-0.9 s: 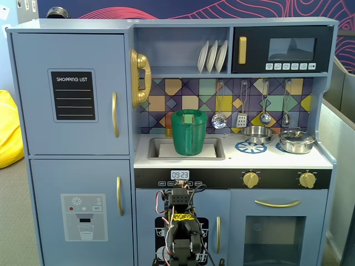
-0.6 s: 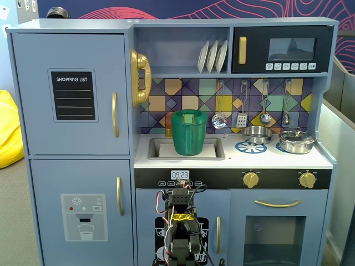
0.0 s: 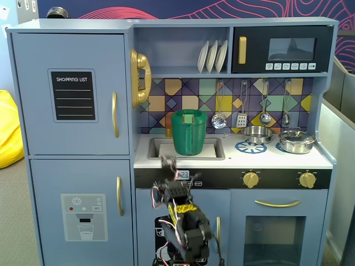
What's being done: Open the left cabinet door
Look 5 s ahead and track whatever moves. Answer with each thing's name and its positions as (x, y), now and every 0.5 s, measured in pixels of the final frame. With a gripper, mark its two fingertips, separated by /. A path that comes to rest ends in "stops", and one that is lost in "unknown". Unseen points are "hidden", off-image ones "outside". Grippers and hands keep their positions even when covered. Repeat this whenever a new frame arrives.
blue door with shopping list: (74, 95) (74, 95) (74, 95) (71, 98) (68, 100) (67, 101) (67, 101) (60, 103) (52, 105) (48, 107) (48, 107)
gripper: (166, 200)/(166, 200) (134, 137)/(125, 139) (123, 120)/(113, 123) (108, 117)/(101, 120) (89, 123)/(83, 126) (113, 130)/(107, 134) (147, 137)/(142, 139) (114, 133)/(111, 135) (82, 137)/(79, 140) (139, 157)/(136, 158) (183, 224)/(182, 224)

